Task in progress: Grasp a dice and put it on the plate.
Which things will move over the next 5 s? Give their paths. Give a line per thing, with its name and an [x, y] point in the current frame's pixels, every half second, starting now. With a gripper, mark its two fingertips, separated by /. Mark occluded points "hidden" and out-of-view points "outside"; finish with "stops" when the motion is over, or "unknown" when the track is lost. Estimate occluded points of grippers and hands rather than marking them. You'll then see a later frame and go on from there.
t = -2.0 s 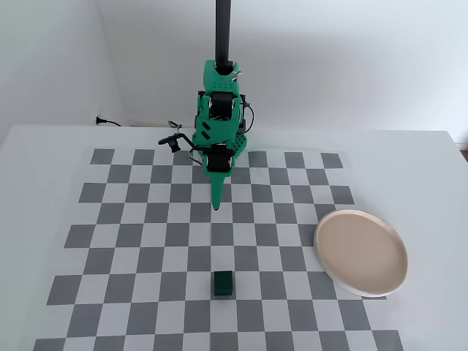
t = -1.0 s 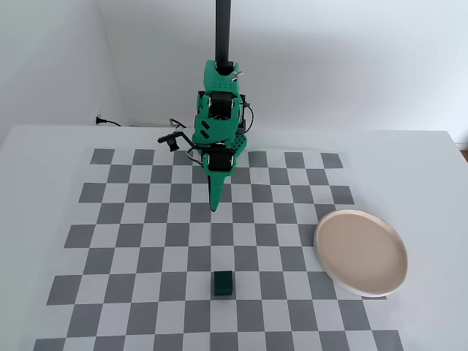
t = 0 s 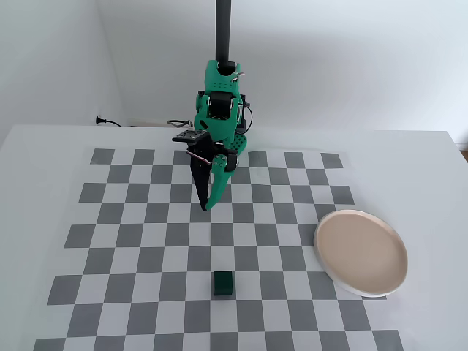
gripper: [205, 212]/[205, 212] [213, 213]/[213, 213] [218, 215]/[234, 215] [221, 217]/[240, 217] [209, 233]/[231, 235] [211, 253]/[237, 256] [212, 277]/[238, 280] [215, 287]/[239, 289] [210, 290]/[233, 292] [207, 293]/[221, 295] [213, 292]/[228, 294]

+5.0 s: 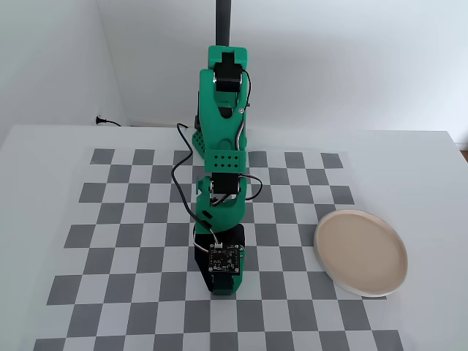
dark green cube: [222, 283] [257, 284] [310, 269] [353, 232] [370, 201] [369, 206] [356, 233] [360, 248] [364, 252] [364, 258] [363, 260]
gripper: [213, 292]/[228, 294] [248, 296]/[264, 295] [308, 290]/[323, 284] [348, 252]/[362, 243] [368, 209]/[378, 199] [365, 227]/[377, 218] [351, 247]/[363, 239] [359, 259]/[370, 251] [362, 264]/[373, 254] [362, 264]/[379, 250] [356, 257]/[366, 249]

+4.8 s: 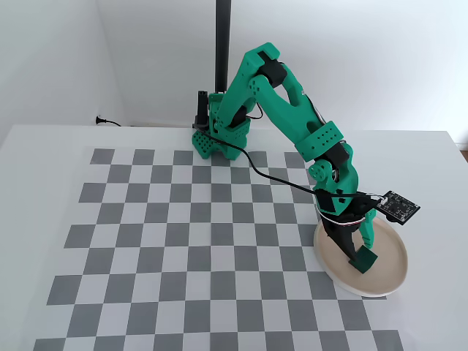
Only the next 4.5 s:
gripper: [357, 260]/[371, 249] [348, 245]/[348, 245] [301, 237]/[301, 237] [251, 231]/[251, 231] [235, 225]/[235, 225] [232, 221]/[232, 221] [234, 213]/[234, 213] [215, 213]/[215, 213] [211, 211]/[211, 211] [216, 211]/[216, 211]

